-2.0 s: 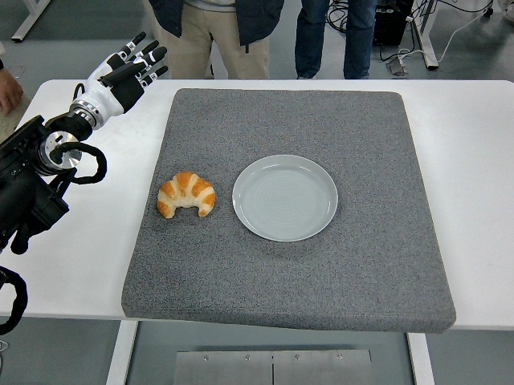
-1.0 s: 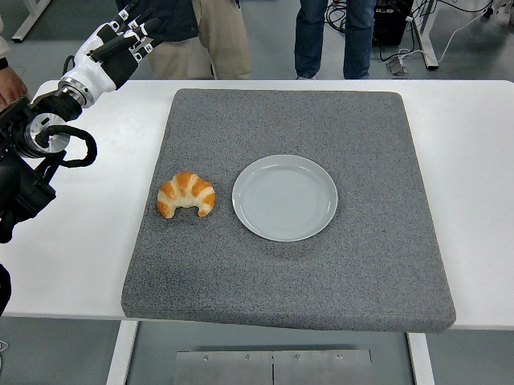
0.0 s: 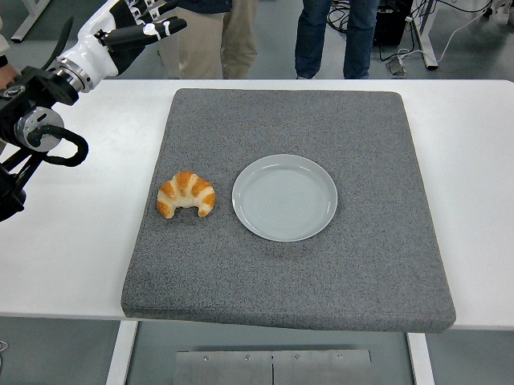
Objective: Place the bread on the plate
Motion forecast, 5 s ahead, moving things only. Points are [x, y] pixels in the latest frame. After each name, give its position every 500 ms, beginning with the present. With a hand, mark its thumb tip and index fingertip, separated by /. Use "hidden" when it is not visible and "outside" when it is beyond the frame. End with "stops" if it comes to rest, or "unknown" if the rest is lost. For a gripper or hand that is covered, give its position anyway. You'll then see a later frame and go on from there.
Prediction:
white and black robot hand: [186, 23]/[155, 0] [199, 70]/[185, 7] [182, 126]/[186, 40] [174, 180]/[197, 101] [182, 213]/[210, 141] [182, 214]/[208, 145] [189, 213]/[213, 146] [189, 211]/[210, 144] [189, 210]/[208, 144] [191, 205]/[210, 158] [195, 202]/[211, 170]

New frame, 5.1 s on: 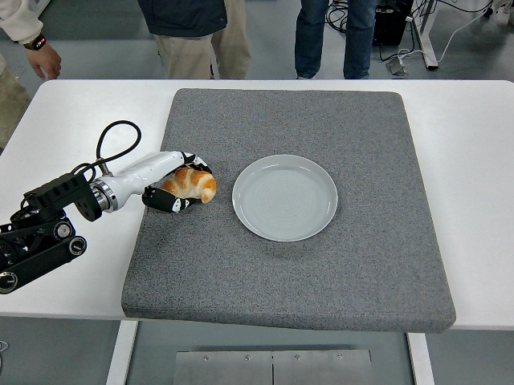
croissant: [189, 185] [176, 155] [159, 82] [163, 47] [189, 40] [259, 46] [308, 71] [318, 117] [317, 162] [306, 184] [296, 189]
white and black robot hand: [195, 201]/[211, 172] [182, 171]/[199, 142] [166, 100]/[185, 69] [170, 68]/[192, 34] [195, 61]/[221, 26] [264, 68]/[293, 32] [310, 92]/[343, 59] [316, 136]/[349, 109] [315, 177]/[346, 155] [305, 197]/[333, 178] [294, 202]/[322, 183]

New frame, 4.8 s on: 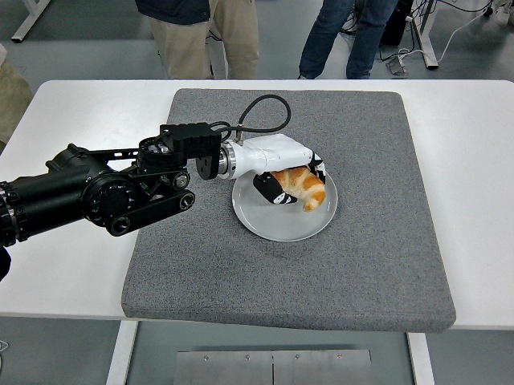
croissant: [298, 187] [292, 193] [291, 194] [287, 194] [284, 191] stops
white and black robot hand: [296, 200]/[324, 181] [291, 206]/[318, 187] [291, 207]/[317, 188] [287, 208]/[314, 186] [282, 207]/[315, 173] [279, 197]/[316, 142] [279, 138]/[300, 62] [261, 54]/[249, 4] [218, 21]/[192, 0] [197, 23]/[168, 1] [190, 37]/[161, 15]

